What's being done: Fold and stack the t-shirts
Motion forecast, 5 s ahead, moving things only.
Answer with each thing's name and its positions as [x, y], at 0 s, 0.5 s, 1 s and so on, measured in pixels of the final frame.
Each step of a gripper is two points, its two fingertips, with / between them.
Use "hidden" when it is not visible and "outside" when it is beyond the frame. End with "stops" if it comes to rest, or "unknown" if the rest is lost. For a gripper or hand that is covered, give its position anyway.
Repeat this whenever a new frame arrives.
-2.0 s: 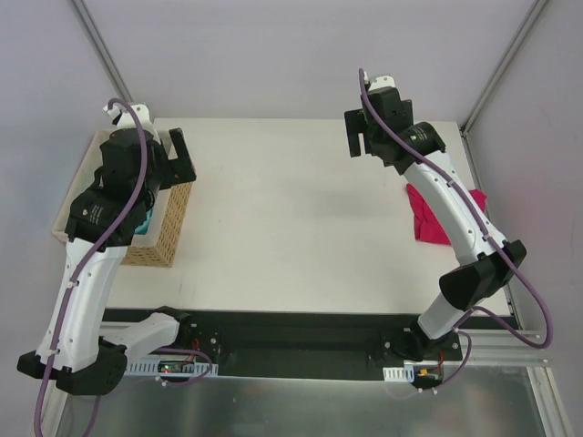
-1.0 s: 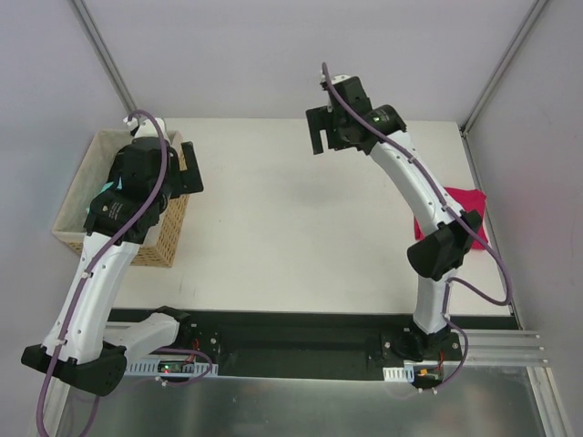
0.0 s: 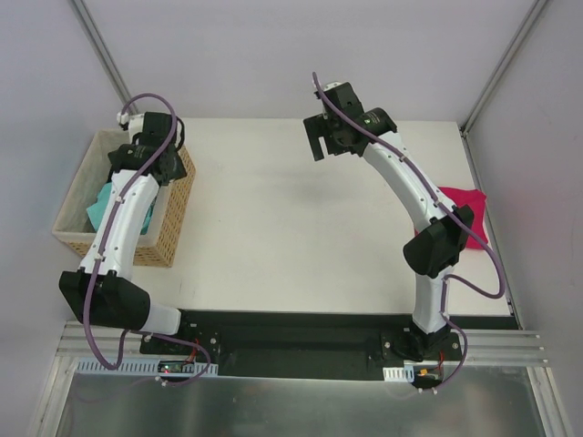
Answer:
teal t-shirt: [126, 206] [126, 206] [126, 206] [126, 206] [134, 202] [147, 196] [162, 193] [183, 190] [199, 186] [205, 186] [214, 189]
robot's left gripper: [128, 188]/[164, 176] [116, 209]/[149, 194] [114, 229]/[140, 212] [138, 218]/[139, 218] [157, 200]/[158, 199] [170, 180]/[170, 180] [219, 177]/[219, 177] [262, 182]/[263, 183] [294, 175]/[295, 176] [305, 175]/[305, 175] [313, 173]/[314, 173]
robot's right gripper: [320, 153]/[351, 143] [323, 152]/[354, 141] [327, 146]/[360, 136] [320, 147]/[354, 138] [321, 153]/[354, 143] [321, 154]/[354, 145] [325, 156]/[359, 147] [349, 141]/[385, 133] [379, 128]/[416, 124] [390, 123]/[427, 121] [388, 123]/[425, 121]

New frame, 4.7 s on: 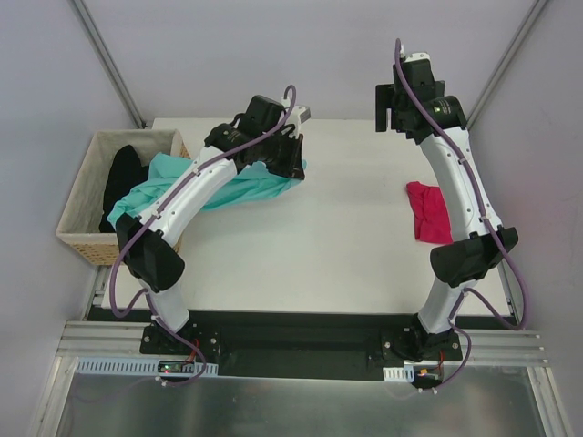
teal t-shirt: [208, 186] [220, 192] [231, 198] [237, 203] [242, 211] [255, 229] [272, 247] [277, 249] stops
robot's left gripper: [304, 176]/[305, 176] [329, 181]/[329, 181] [338, 186]/[339, 186] [343, 194]/[344, 194] [351, 200]/[352, 200] [362, 228]/[363, 229] [360, 232]/[365, 236] [337, 219]/[352, 227] [292, 200]/[309, 203] [256, 212]/[277, 212] [238, 203]/[258, 200]
robot's right gripper: [389, 123]/[426, 121] [390, 122]/[427, 120] [399, 120]/[436, 120] [424, 117]/[462, 119] [461, 123]/[499, 131] [454, 125]/[492, 133] [451, 124]/[488, 133] [448, 124]/[485, 133] [416, 152]/[450, 158] [409, 154]/[443, 159] [410, 152]/[445, 157]

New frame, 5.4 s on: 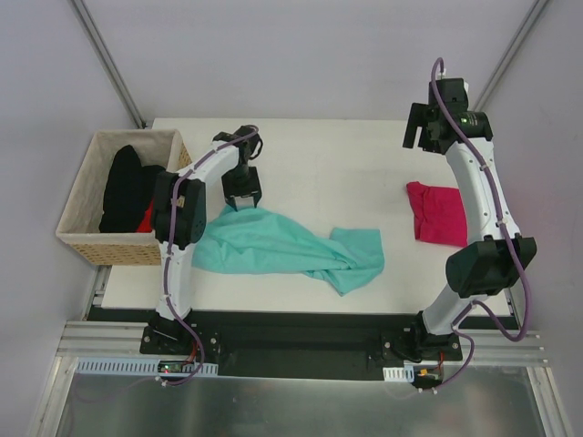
teal t-shirt: [278, 249] [278, 249] [278, 249] [277, 246] [271, 223] [266, 201] [265, 197] [265, 200] [265, 204] stops
robot's left gripper: [237, 209]/[254, 206] [247, 208]/[247, 208] [244, 216]/[249, 215] [249, 208]/[250, 207] [250, 160]/[250, 160] [241, 142]/[242, 142] [239, 139]/[240, 138] [241, 143]/[242, 143] [240, 156]/[241, 156] stops
robot's right gripper: [415, 145]/[450, 150] [416, 146]/[452, 151] [416, 146]/[452, 151] [414, 146]/[450, 151] [410, 145]/[446, 150] [407, 145]/[442, 150] [387, 173]/[411, 178] [354, 209]/[378, 212] [341, 213]/[366, 215] [347, 172]/[371, 175] [345, 166]/[368, 168]

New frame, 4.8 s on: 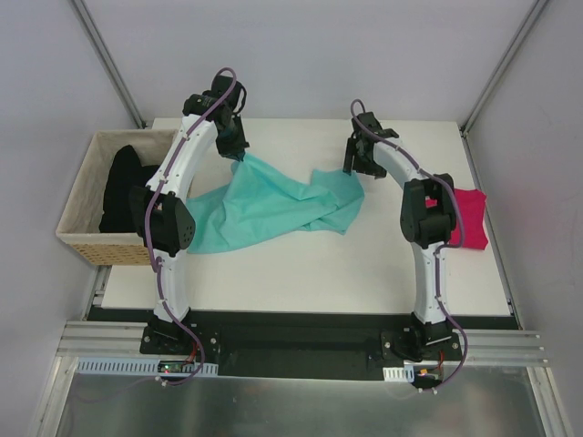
teal t-shirt: [265, 205] [265, 205] [265, 205] [267, 204] [268, 203] [271, 199] [279, 175] [288, 153] [295, 140] [307, 122] [310, 117]
robot's left gripper: [241, 158]/[241, 158] [241, 158]/[242, 158] [241, 160]/[242, 160] [241, 160]/[242, 160] [241, 161]/[242, 161] [241, 157]/[242, 157] [228, 139]/[229, 138] [216, 117]/[217, 117] [215, 107]/[216, 107] [205, 81]/[206, 81] [204, 69]/[205, 69]
robot's right gripper: [351, 174]/[374, 177] [342, 160]/[363, 163] [342, 163]/[360, 167] [342, 165]/[357, 170] [346, 167]/[347, 167] [361, 154]/[361, 154] [388, 113]/[388, 113] [412, 93]/[412, 93] [428, 85]/[428, 85] [450, 60]/[450, 60] [457, 52]/[457, 52]

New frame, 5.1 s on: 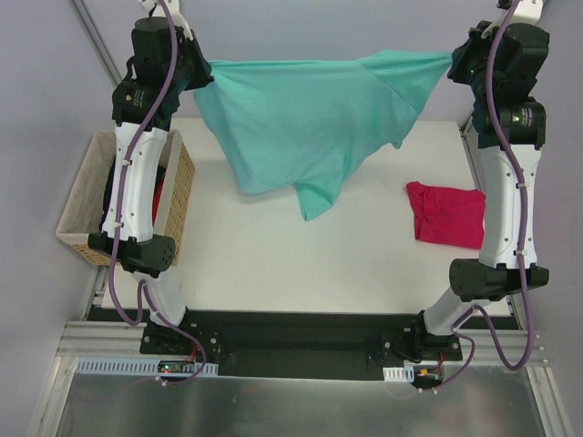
teal t-shirt: [310, 117] [317, 103] [317, 102] [316, 100] [316, 102] [316, 107] [315, 108] [312, 107] [314, 121] [316, 133] [317, 146]
robot's left gripper: [204, 65]/[205, 65] [203, 48]/[204, 48] [204, 33]/[205, 33] [209, 39]/[210, 39] [214, 48]/[215, 48] [217, 57]/[218, 57] [215, 61]/[216, 61] [202, 52]/[204, 52] [194, 60]/[195, 60] [189, 72]/[190, 72] [187, 97]/[188, 97]
robot's right gripper: [458, 51]/[458, 51] [471, 35]/[471, 35] [482, 24]/[482, 24] [467, 32]/[467, 32] [459, 39]/[459, 39] [457, 41]/[457, 41] [450, 49]/[450, 49] [452, 46]/[452, 46] [470, 46]/[470, 46] [483, 61]/[483, 61] [480, 78]/[480, 78]

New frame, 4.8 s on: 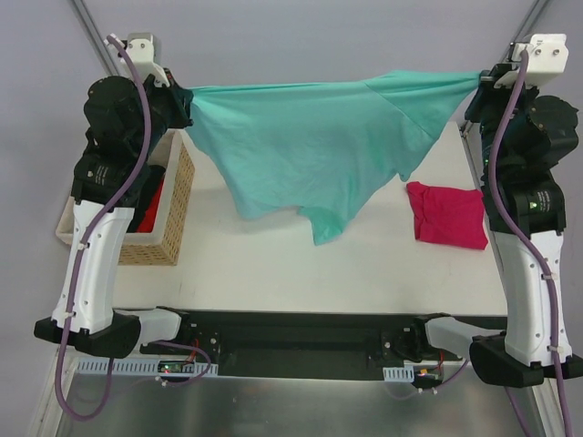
teal t-shirt: [318, 143] [314, 154] [312, 159] [314, 164] [315, 170] [316, 176] [316, 178] [314, 182] stops
robot's left gripper: [185, 90]/[186, 90] [191, 105]/[192, 105] [195, 110]/[196, 110] [175, 109]/[176, 109] [172, 120]/[173, 120] [169, 129]/[170, 129] [167, 132]/[168, 132] [166, 136]/[167, 136] [164, 136]/[165, 137] stops
robot's right gripper: [486, 70]/[486, 70] [468, 83]/[468, 83] [461, 89]/[461, 89] [478, 87]/[478, 87] [485, 105]/[485, 105] [492, 107]/[492, 107] [492, 111]/[492, 111] [491, 115]/[491, 115] [493, 115]/[493, 115] [485, 113]/[485, 113] [491, 115]/[491, 115]

